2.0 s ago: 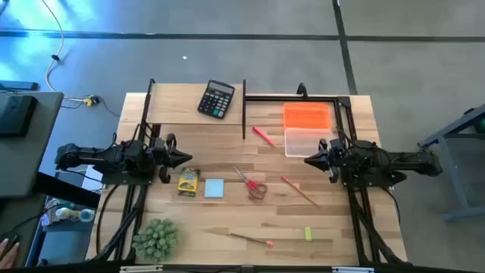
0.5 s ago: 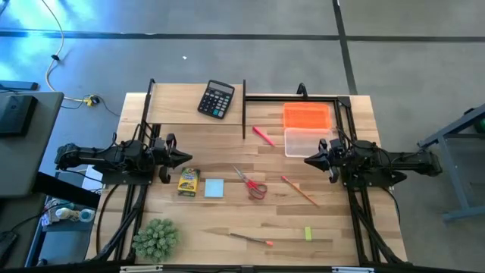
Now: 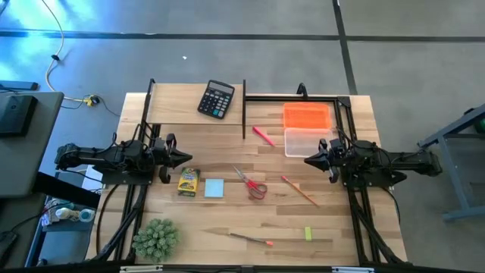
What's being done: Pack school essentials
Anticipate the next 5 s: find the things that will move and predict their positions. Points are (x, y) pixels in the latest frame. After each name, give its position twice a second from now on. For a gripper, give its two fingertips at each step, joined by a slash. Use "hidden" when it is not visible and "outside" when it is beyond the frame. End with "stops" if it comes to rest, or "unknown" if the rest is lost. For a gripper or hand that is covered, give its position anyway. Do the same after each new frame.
robot's right gripper: (304, 161)/(304, 161) (304, 161)/(304, 161) (304, 161)/(304, 161) (304, 161)/(304, 161) (304, 160)/(304, 160) (304, 160)/(304, 160) (304, 156)/(304, 156) (304, 156)/(304, 156) (306, 150)/(306, 150) (313, 142)/(313, 142) (313, 146)/(313, 146)

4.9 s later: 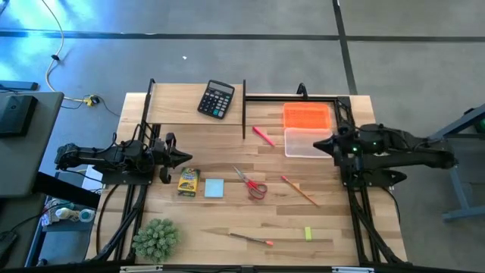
orange pencil with pink eraser cap: (300, 190) (300, 190) (300, 190) (300, 190) (300, 190) (300, 190) (300, 190) (300, 190) (299, 192) (298, 193) (294, 199)
robot's right gripper: (313, 145)/(313, 145) (310, 157)/(310, 157) (299, 173)/(299, 173) (283, 180)/(287, 176) (281, 179)/(285, 175) (281, 175)/(285, 170) (281, 178)/(287, 173) (281, 182)/(286, 176) (284, 181)/(286, 179) (285, 181)/(286, 180) (278, 186)/(278, 185)

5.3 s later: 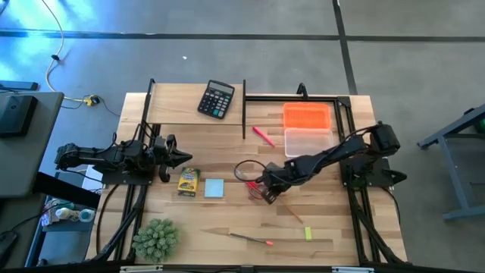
orange pencil with pink eraser cap: (288, 207) (277, 189) (286, 146) (298, 140) (307, 136) stops
robot's left gripper: (192, 158)/(192, 158) (192, 158)/(192, 158) (192, 157)/(192, 157) (192, 156)/(192, 156) (192, 156)/(192, 156) (192, 155)/(192, 155) (192, 155)/(192, 155) (192, 153)/(192, 153) (191, 145)/(191, 149) (190, 139)/(191, 146) (183, 131)/(184, 138)
robot's right gripper: (269, 191)/(269, 190) (264, 169)/(265, 168) (279, 131)/(279, 131) (295, 117)/(295, 116) (292, 128)/(293, 127) (291, 134)/(292, 133) (292, 137)/(293, 136) (291, 137)/(294, 132) (292, 129)/(295, 125) (295, 123)/(300, 119) (296, 122)/(300, 119)

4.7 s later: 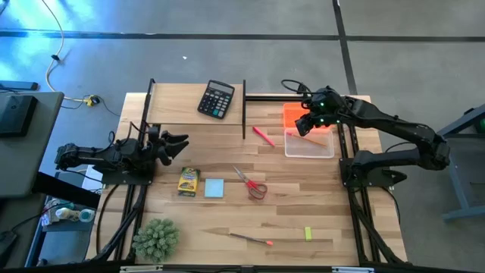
robot's left gripper: (188, 136)/(189, 142) (182, 130)/(184, 138) (180, 137)/(187, 142) (180, 158)/(191, 161) (180, 168)/(193, 171) (180, 167)/(193, 170) (182, 164)/(195, 166) (188, 166)/(200, 167) (188, 163)/(200, 165) (183, 167)/(196, 170) (181, 169)/(194, 172)

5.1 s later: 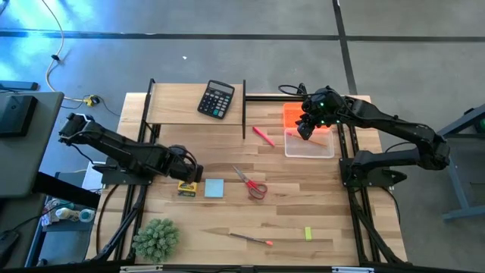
yellow crayon box: (189, 182) (189, 182) (189, 182) (189, 182) (189, 182) (189, 182) (189, 182) (191, 180) (201, 175) (213, 169) (222, 161)
robot's left gripper: (180, 171)/(194, 175) (178, 176)/(196, 179) (179, 178)/(198, 181) (179, 180)/(197, 183) (181, 181)/(199, 185) (182, 180)/(200, 185) (184, 180)/(199, 185) (186, 176)/(200, 182) (196, 173)/(207, 183) (207, 167)/(214, 181) (219, 157)/(226, 172)

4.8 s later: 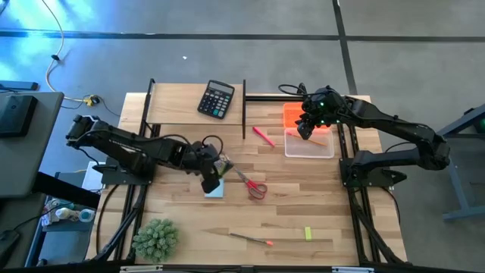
yellow crayon box: (220, 165) (225, 155) (227, 154) (227, 153) (227, 153) (226, 154) (225, 156) (224, 156) (224, 155) (225, 153) (228, 150)
robot's left gripper: (216, 162)/(222, 176) (222, 152)/(228, 167) (223, 149)/(228, 165) (223, 148)/(228, 165) (224, 148)/(227, 165) (224, 148)/(226, 166) (225, 148)/(226, 166) (225, 147)/(225, 165) (225, 145)/(225, 163) (224, 144)/(225, 162) (228, 142)/(229, 160)
robot's right gripper: (296, 122)/(300, 118) (296, 122)/(300, 118) (290, 114)/(294, 111) (275, 111)/(276, 110) (272, 114)/(271, 112) (257, 128)/(259, 125) (241, 144)/(246, 140) (230, 152)/(237, 151) (231, 149)/(237, 148) (236, 143)/(243, 143) (234, 142)/(242, 142)

